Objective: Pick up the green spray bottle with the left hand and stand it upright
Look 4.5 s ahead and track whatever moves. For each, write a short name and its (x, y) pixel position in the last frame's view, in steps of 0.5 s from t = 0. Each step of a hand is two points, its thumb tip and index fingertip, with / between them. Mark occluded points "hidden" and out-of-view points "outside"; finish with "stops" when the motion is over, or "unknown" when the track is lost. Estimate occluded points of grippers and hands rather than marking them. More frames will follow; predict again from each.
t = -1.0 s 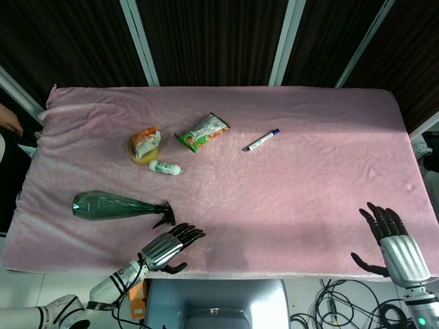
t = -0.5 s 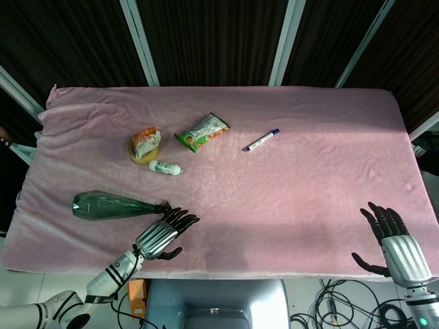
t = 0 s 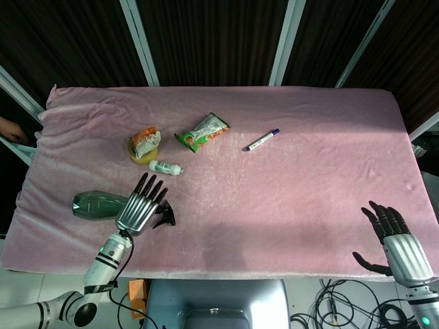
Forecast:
green spray bottle: (120, 208) (120, 208) (119, 208) (125, 205) (135, 195) (141, 181) (139, 186) (141, 189) (142, 191) (139, 189)
left robot hand: (165, 208)/(167, 188) (153, 212)/(151, 197) (150, 214)/(149, 199) (153, 214)/(154, 198) (154, 203)/(156, 186) (141, 190)/(139, 162) (136, 184)/(132, 167) (139, 188)/(136, 170) stops

